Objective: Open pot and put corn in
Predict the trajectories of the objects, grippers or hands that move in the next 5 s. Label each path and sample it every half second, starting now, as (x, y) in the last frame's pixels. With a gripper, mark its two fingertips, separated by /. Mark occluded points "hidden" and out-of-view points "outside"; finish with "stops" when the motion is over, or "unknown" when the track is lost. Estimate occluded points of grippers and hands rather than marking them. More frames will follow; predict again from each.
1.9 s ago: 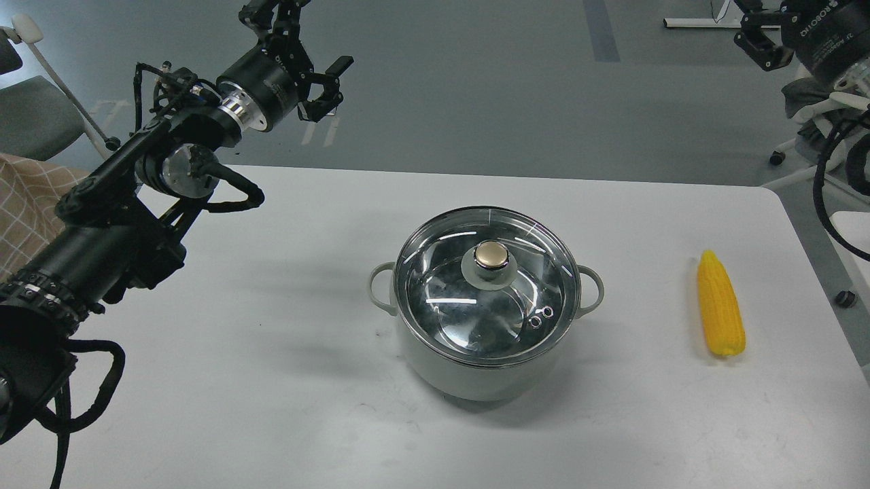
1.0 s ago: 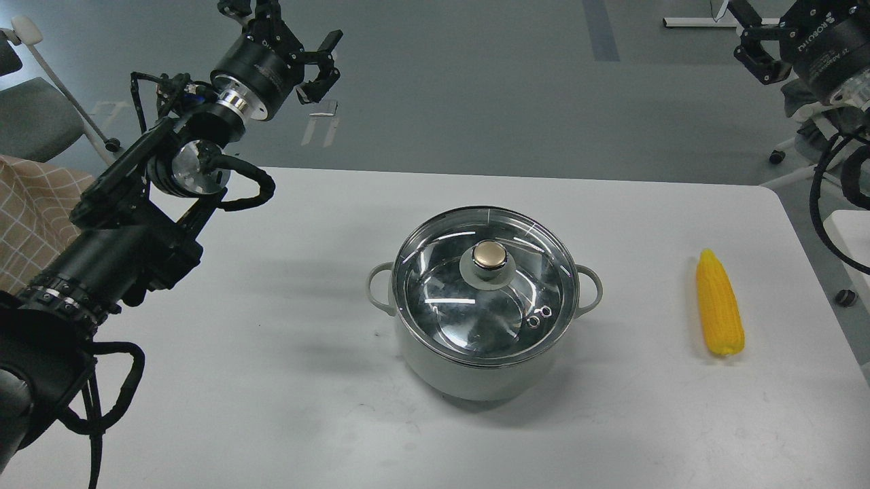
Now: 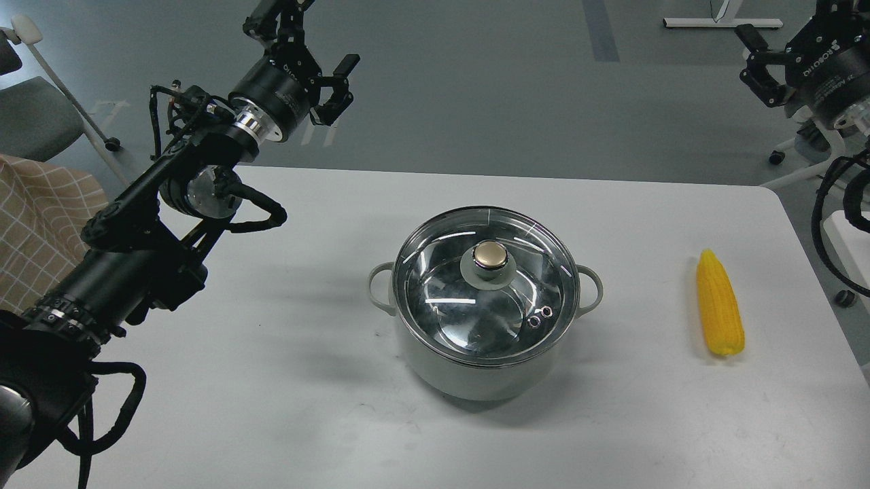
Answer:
glass pot lid with brass knob: (485, 284) (485, 284) (485, 284) (485, 284) (485, 284) (485, 284) (485, 284) (485, 284) (485, 284) (497, 255) (356, 175)
robot's left gripper: outside/(354, 55) outside/(355, 53) outside/(361, 36) outside (549, 150)/(511, 95) (531, 259)/(508, 198) (519, 271)/(493, 216) (510, 287)/(486, 238) (509, 270)/(498, 249) (518, 232)/(517, 230) (381, 134)/(378, 130)
robot's right gripper: outside/(740, 27) outside/(739, 25) outside/(747, 22) outside/(750, 27) (838, 2)/(775, 67) (849, 10)/(786, 74) (843, 11)/(779, 75) (840, 14)/(777, 78) (838, 20)/(775, 83) (837, 20)/(775, 83) (844, 16)/(780, 79)

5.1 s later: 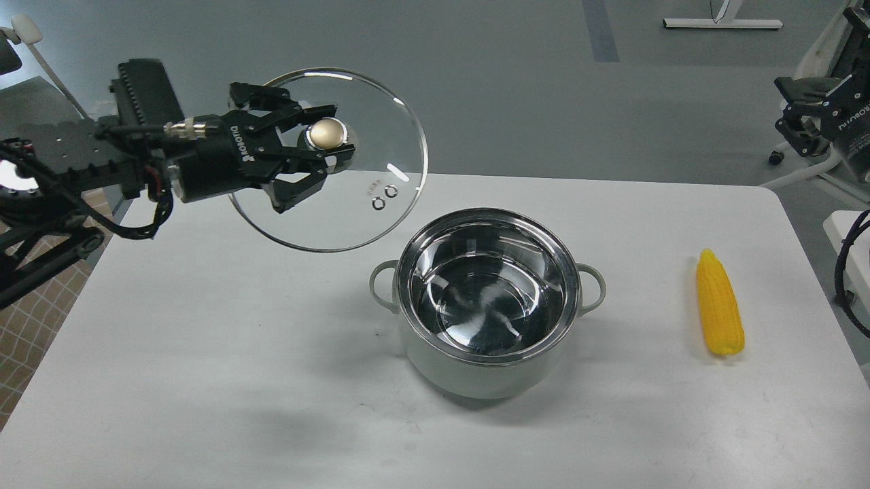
glass pot lid with brass knob: (328, 160) (265, 241) (206, 274) (213, 297) (210, 303) (210, 308) (209, 314) stops
robot's left gripper: (346, 138)/(343, 133) (277, 213)/(273, 209) (215, 245)/(211, 241) (221, 272)/(214, 266) (218, 283)/(203, 274) (217, 289)/(197, 279) (220, 295)/(194, 282) (228, 298)/(189, 279) (216, 180)/(174, 165) outside/(253, 1) outside/(377, 7)
robot's right gripper: (845, 16)/(780, 79) (839, 20)/(776, 83) (838, 29)/(776, 90) (834, 34)/(773, 95) (833, 37)/(772, 98) (833, 38)/(772, 98) (835, 37)/(774, 97) (837, 36)/(776, 97) (837, 36)/(775, 97) (842, 22)/(778, 84) (844, 8)/(778, 72)

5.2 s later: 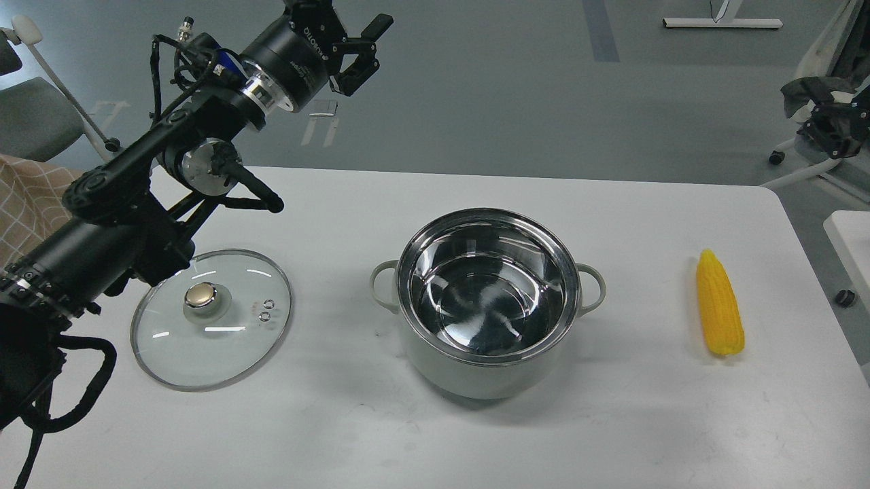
yellow corn cob: (720, 304) (720, 304) (720, 304) (720, 304) (717, 303) (729, 278) (753, 210) (712, 133) (614, 140) (538, 211) (489, 264)
robot's left gripper: outside/(386, 16) outside/(411, 20) outside/(418, 25) outside/(421, 30) outside/(420, 33) outside/(417, 33) outside/(431, 36) outside/(430, 31) outside/(428, 31) outside/(423, 28) outside/(414, 26)
robot's right gripper: (868, 15)/(806, 80) (815, 110)/(835, 144) (760, 257)/(811, 257) (705, 293)/(748, 295) (699, 305)/(708, 305) (701, 289)/(701, 289) (745, 220)/(745, 220) (715, 128)/(715, 128) (600, 140)/(600, 140) (526, 227)/(526, 227) (484, 274)/(484, 274)

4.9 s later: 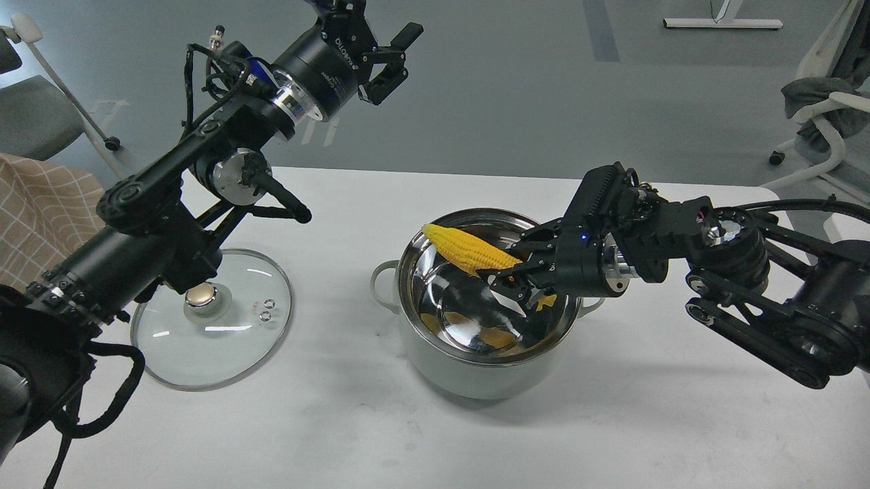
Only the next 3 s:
yellow corn cob: (491, 264) (486, 271) (484, 280) (484, 288) (485, 304) stops
robot's left gripper: outside/(416, 25) outside/(409, 22) outside/(408, 21) outside/(407, 20) outside/(406, 20) outside/(379, 13) outside/(347, 46)
robot's right gripper: (487, 274)/(487, 274) (477, 282)/(479, 279) (476, 297)/(484, 284) (473, 310)/(492, 279) (471, 301)/(501, 256) outside outside

